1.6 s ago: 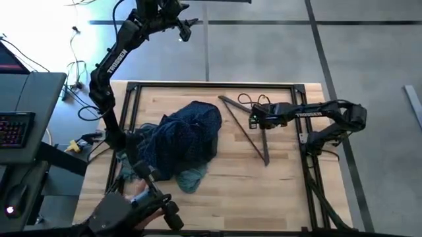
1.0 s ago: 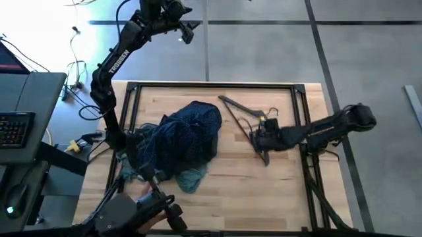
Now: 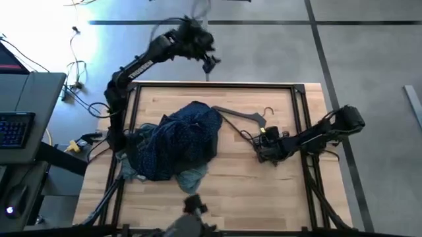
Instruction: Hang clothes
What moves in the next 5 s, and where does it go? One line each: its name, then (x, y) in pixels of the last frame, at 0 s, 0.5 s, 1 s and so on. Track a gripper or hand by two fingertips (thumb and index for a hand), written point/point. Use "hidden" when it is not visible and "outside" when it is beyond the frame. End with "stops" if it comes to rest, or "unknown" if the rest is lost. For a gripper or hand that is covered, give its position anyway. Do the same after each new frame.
gray clothes hanger: (249, 131) (250, 130) (251, 128) (250, 125) (248, 112) (240, 56) (229, 28) (216, 16) (203, 5) (201, 1) (203, 1)
left gripper: (215, 49)/(220, 61) (227, 84)/(227, 95) (234, 104)/(231, 114) (233, 105)/(231, 111) (230, 96)/(229, 100) (220, 51)/(220, 55) outside outside outside (165, 16)/(169, 24) (152, 38)/(156, 47)
right gripper: (267, 151)/(271, 148) (270, 148)/(273, 146) (271, 146)/(275, 144) (272, 143)/(276, 141) (272, 136)/(276, 133) (273, 114)/(275, 104) (271, 105)/(274, 94) (268, 103)/(274, 96) (265, 102)/(274, 98) (267, 100)/(276, 95) (285, 104)/(291, 99)
operator's hand: outside outside (228, 236)/(221, 228) outside outside (175, 217)/(168, 209) (168, 210)/(159, 201) (155, 199)/(142, 187) (142, 187)/(126, 172) outside outside

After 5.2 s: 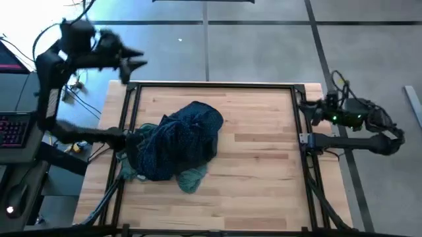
left gripper: (144, 53)/(147, 63) (148, 92)/(150, 98) (154, 97)/(156, 102) (160, 102)/(162, 107) (163, 108)/(165, 113) (165, 115)/(167, 120) (166, 120)/(168, 126) (167, 124)/(168, 130) stops
right gripper: (297, 107)/(300, 103) (270, 120)/(272, 117) (264, 124)/(265, 120) (262, 120)/(264, 116) (263, 122)/(265, 118) (264, 126)/(265, 121) (265, 131)/(266, 126) (266, 136)/(266, 131) (266, 137)/(267, 131) (266, 137)/(267, 131) (265, 129)/(267, 123)

